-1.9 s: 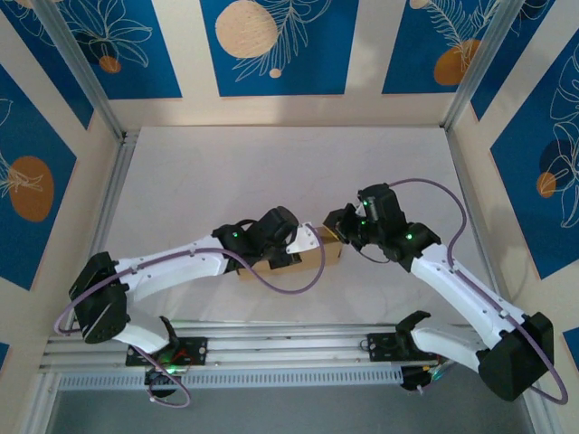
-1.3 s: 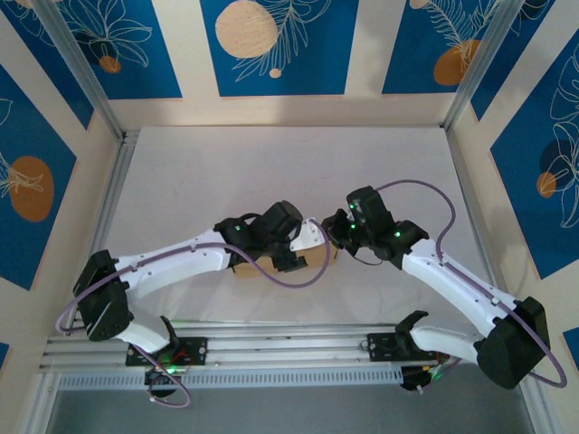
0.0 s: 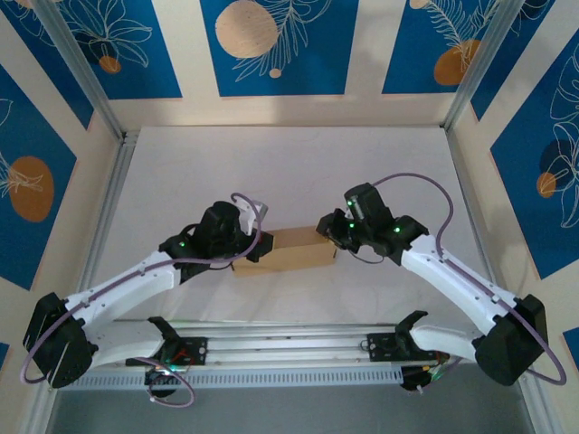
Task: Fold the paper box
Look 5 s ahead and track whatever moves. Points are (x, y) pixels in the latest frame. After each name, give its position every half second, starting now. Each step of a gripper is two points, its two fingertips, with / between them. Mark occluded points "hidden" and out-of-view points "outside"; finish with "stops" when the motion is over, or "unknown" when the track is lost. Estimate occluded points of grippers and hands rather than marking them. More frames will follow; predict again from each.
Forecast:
brown cardboard box: (283, 250) (285, 249) (286, 248) (289, 247) (291, 245) stops
robot's left gripper: (274, 240)/(274, 240) (275, 239)/(275, 239) (275, 238)/(275, 239) (274, 237)/(274, 237) (283, 235)/(283, 235) (266, 233)/(274, 234) (222, 237)/(227, 235) (220, 225)/(220, 225) (221, 221)/(221, 221) (230, 228)/(230, 228) (227, 227)/(228, 227)
robot's right gripper: (320, 228)/(325, 232) (349, 222)/(355, 226) (338, 230)/(342, 233) (349, 225)/(355, 229) (314, 227)/(319, 229) (308, 228)/(311, 230) (306, 228)/(309, 229) (306, 228)/(308, 229) stops

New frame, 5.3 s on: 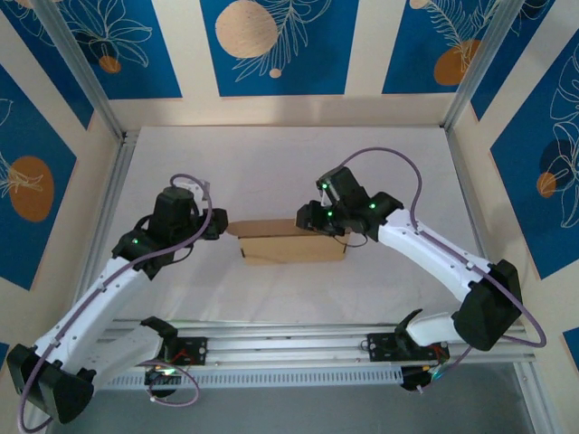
brown cardboard box: (293, 241) (296, 241) (297, 239) (298, 239) (300, 239) (302, 236) (299, 231) stops
robot's left gripper: (215, 216)/(225, 215) (212, 214)/(232, 219) (223, 218)/(238, 230) (232, 219)/(242, 228) (235, 220)/(242, 226) (242, 224)/(242, 224) (243, 218)/(243, 218) (243, 212)/(243, 212) (243, 210)/(243, 210) (243, 211)/(243, 211) (242, 215)/(242, 215)
robot's right gripper: (300, 222)/(310, 224) (311, 208)/(330, 205) (350, 211)/(369, 194) (347, 221)/(361, 200) (352, 221)/(360, 205) (358, 209)/(359, 208) (356, 209)/(356, 209) (353, 208)/(354, 207) (351, 208)/(352, 208) (351, 213)/(352, 213) (351, 213)/(352, 213)

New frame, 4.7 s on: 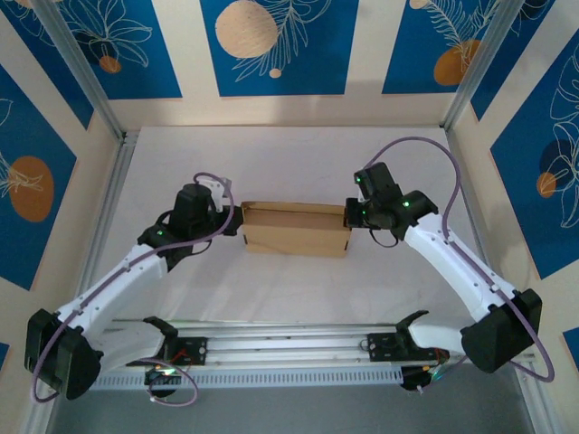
robot's left gripper: (242, 212)/(243, 212) (242, 215)/(242, 215) (241, 221)/(241, 221) (239, 223)/(239, 223) (241, 223)/(241, 223) (242, 223)/(242, 223) (236, 230)/(247, 233) (234, 223)/(247, 228) (247, 208)/(258, 209) (246, 221)/(253, 222) (245, 219)/(253, 220)
robot's right gripper: (351, 214)/(352, 214) (351, 214)/(352, 214) (350, 219)/(351, 219) (337, 230)/(359, 226) (344, 213)/(345, 213) (338, 217)/(339, 217) (339, 222)/(340, 222) (341, 220)/(341, 220) (341, 220)/(341, 220) (340, 222)/(341, 222) (325, 211)/(326, 211)

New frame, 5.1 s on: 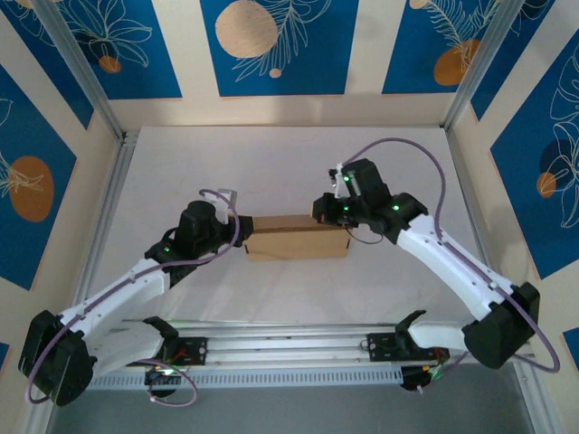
robot's left gripper: (245, 219)/(253, 220) (244, 221)/(252, 222) (244, 222)/(251, 222) (232, 224)/(243, 224) (248, 226)/(249, 226) stops
robot's right gripper: (314, 211)/(314, 211) (299, 221)/(300, 222) (299, 221)/(300, 221) (298, 222)/(298, 222) (297, 221)/(297, 221) (297, 222)/(298, 222) (310, 215)/(311, 215) (342, 208)/(353, 212) (341, 211)/(346, 213) stops

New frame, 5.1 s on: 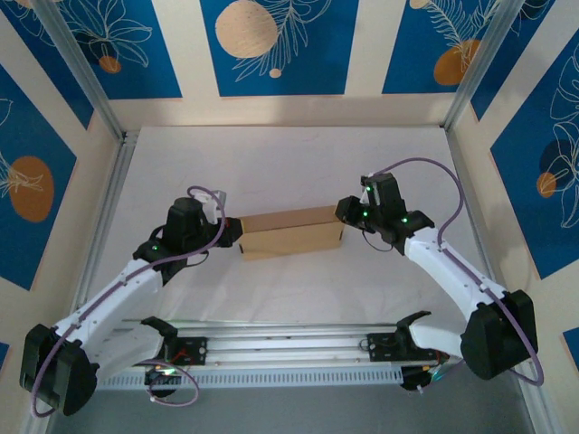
brown cardboard box: (291, 232) (293, 234) (293, 234) (293, 232) (295, 230) (291, 233) (289, 240) (288, 246) (287, 253) (287, 253) (293, 247)
robot's left gripper: (243, 226)/(244, 226) (244, 221)/(244, 221) (244, 222)/(244, 221) (244, 221)/(244, 221) (246, 220)/(247, 220) (240, 216)/(251, 216) (239, 219)/(253, 218) (235, 219)/(249, 218) (228, 218)/(244, 216) (219, 252)/(237, 248) (241, 243)/(254, 239)
robot's right gripper: (338, 211)/(344, 214) (339, 208)/(349, 211) (342, 220)/(343, 220) (343, 222)/(344, 223) (344, 219)/(344, 219) (336, 213)/(337, 214) (297, 222)/(299, 222) (284, 238)/(285, 238) (292, 262)/(297, 261) (324, 233)/(344, 236) (326, 239)/(341, 243)

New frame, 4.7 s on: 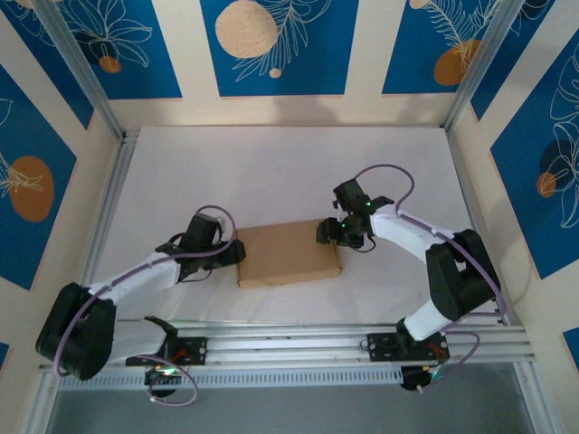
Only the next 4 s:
brown cardboard box: (288, 253) (297, 243) stops
robot's left gripper: (226, 256)/(242, 252) (246, 238)/(258, 235) (210, 207)/(241, 204) (179, 213)/(210, 220) (173, 205)/(203, 207) stops
robot's right gripper: (322, 240)/(341, 242) (331, 238)/(346, 243) (335, 214)/(366, 220) (354, 193)/(388, 188) (376, 211)/(406, 214) (364, 200)/(392, 199) stops

